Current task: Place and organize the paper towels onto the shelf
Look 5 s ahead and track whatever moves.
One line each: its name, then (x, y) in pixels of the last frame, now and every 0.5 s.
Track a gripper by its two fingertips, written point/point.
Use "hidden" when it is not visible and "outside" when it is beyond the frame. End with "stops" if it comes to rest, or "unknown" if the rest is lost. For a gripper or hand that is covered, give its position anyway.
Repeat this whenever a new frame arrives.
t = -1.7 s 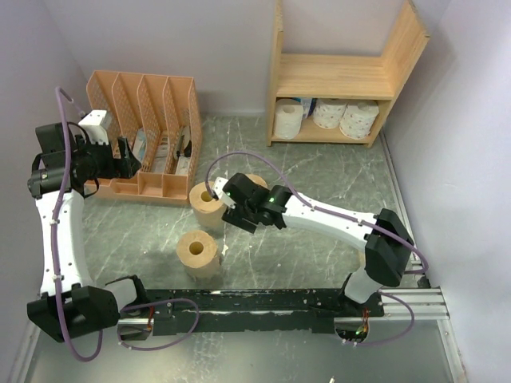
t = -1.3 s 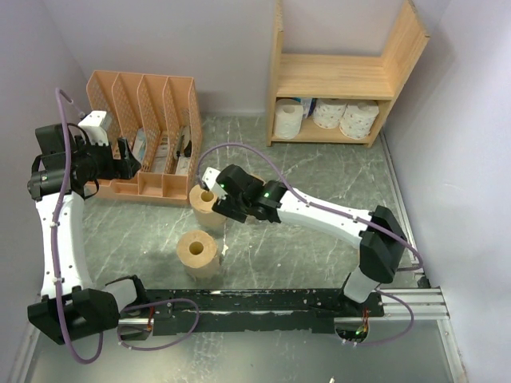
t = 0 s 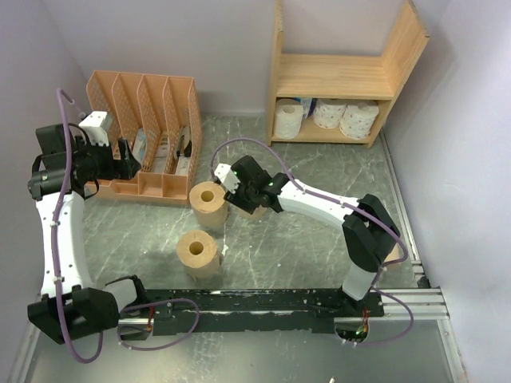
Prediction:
brown paper towel roll: (251, 197) (285, 143) (340, 86) (368, 61) (385, 62) (379, 62) (376, 60) stops
robot's left gripper: (115, 162)/(140, 165) (115, 163)/(140, 165) (114, 163)/(140, 165) (115, 163)/(140, 165) (118, 165)/(142, 167) (119, 166)/(142, 167) (119, 166)/(143, 168) (119, 168)/(143, 169) (122, 169)/(145, 171) stops
robot's right gripper: (244, 205)/(250, 193) (257, 190)/(258, 187) (321, 92)/(326, 91) (351, 65)/(355, 64) (374, 63)/(378, 63) (369, 57)/(385, 60) (361, 37)/(389, 45) (218, 137)/(241, 113) (236, 189)/(249, 161) (223, 217)/(226, 190) (210, 210)/(208, 183)

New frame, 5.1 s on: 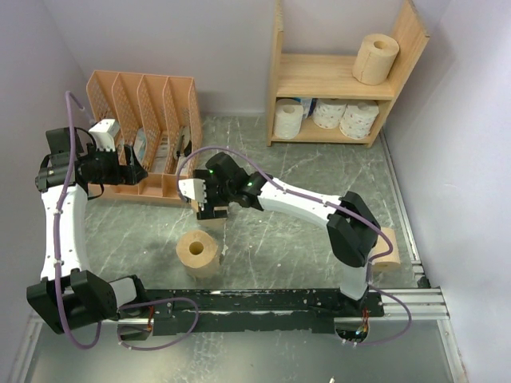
brown paper towel roll: (198, 254) (198, 254) (198, 254) (198, 254) (198, 254) (198, 254) (198, 254) (198, 254) (200, 248) (212, 219) (223, 190)
robot's right gripper: (207, 212)/(205, 185) (203, 214)/(199, 188) (206, 219)/(201, 191) (203, 248)/(195, 220) (207, 269)/(199, 243) (202, 271)/(196, 250) (200, 270)/(196, 254) (200, 271)/(196, 254) (200, 270)/(196, 255) (198, 266)/(197, 259) (211, 227)/(211, 224)

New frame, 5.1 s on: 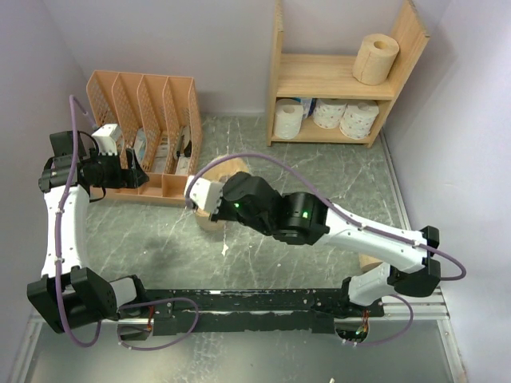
brown paper towel roll: (227, 181) (302, 87) (339, 53) (335, 55) stops
robot's right gripper: (220, 193)/(221, 190) (290, 91)/(293, 89) (330, 46)/(333, 45) (329, 49)/(333, 49) (335, 57)/(338, 57) (333, 44)/(352, 46) (241, 113)/(269, 93) (230, 208)/(236, 181) (209, 228)/(206, 202) (202, 222)/(199, 200) (206, 220)/(205, 200)

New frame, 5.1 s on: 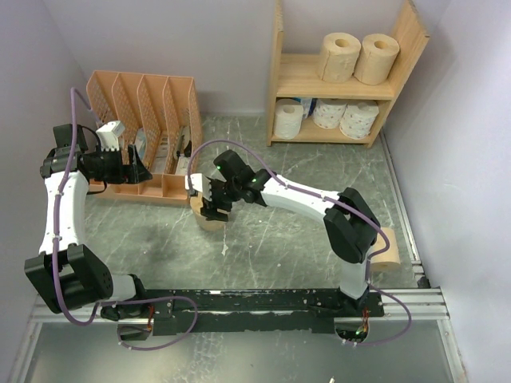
brown paper towel roll: (209, 207) (209, 207) (214, 207) (250, 144) (297, 101) (308, 73) (303, 58) (302, 54) (302, 56) (298, 55) (297, 55)
robot's right gripper: (206, 219)/(205, 200) (207, 217)/(207, 203) (211, 211)/(211, 206) (228, 161)/(231, 155) (296, 99)/(302, 94) (293, 66)/(299, 62) (293, 53)/(299, 50) (292, 51)/(297, 49) (293, 47)/(302, 45) (285, 38)/(307, 33) (284, 49)/(325, 41)

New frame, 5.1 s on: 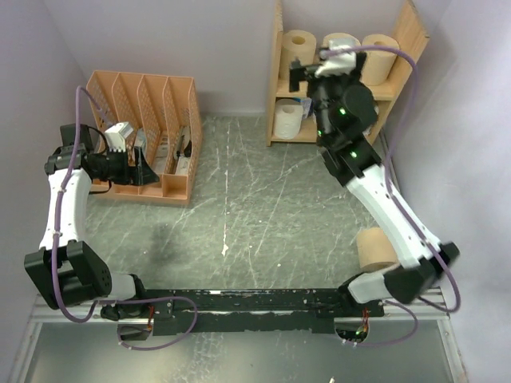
robot's left gripper: (143, 176)/(160, 179) (238, 200)/(241, 221) (302, 210)/(301, 229) (349, 209)/(338, 220) (359, 230)/(350, 242) (365, 222)/(362, 240) (378, 235)/(369, 255) (379, 234)/(373, 255) (375, 228)/(370, 248) (355, 207)/(355, 228) (350, 193)/(345, 211)
robot's right gripper: (296, 57)/(338, 52) (317, 122)/(357, 118) (375, 123)/(415, 126) (366, 147)/(403, 145) (365, 158)/(404, 152) (361, 173)/(401, 163) (351, 180)/(390, 168) (352, 187)/(391, 174) (348, 189)/(386, 175) (343, 187)/(380, 172) (337, 190)/(372, 173)

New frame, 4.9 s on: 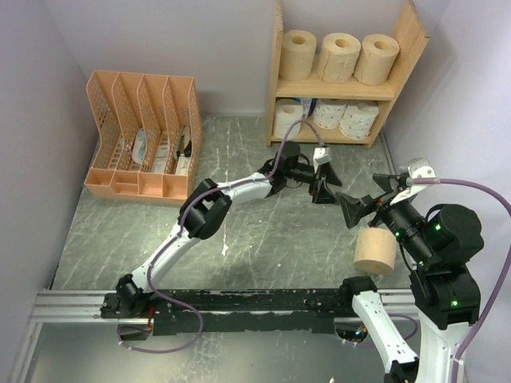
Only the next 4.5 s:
brown paper towel roll: (375, 251) (375, 251) (375, 251) (377, 255) (352, 252) (322, 223) (301, 189) (291, 139) (318, 94) (318, 76)
robot's left gripper: (344, 189)/(341, 207) (373, 220)/(362, 240) (371, 224)/(362, 244) (372, 237)/(363, 254) (342, 255)/(342, 255) (315, 197)/(315, 197) (287, 190)/(287, 190) (290, 150)/(290, 150) (315, 110)/(315, 110) (316, 91)/(316, 91)
robot's right gripper: (337, 190)/(372, 173) (338, 192)/(373, 173) (337, 197)/(373, 178) (337, 200)/(372, 180) (339, 203)/(374, 184) (332, 194)/(365, 176) (349, 176)/(387, 164) (368, 170)/(411, 163) (368, 170)/(410, 164) (362, 170)/(403, 163)

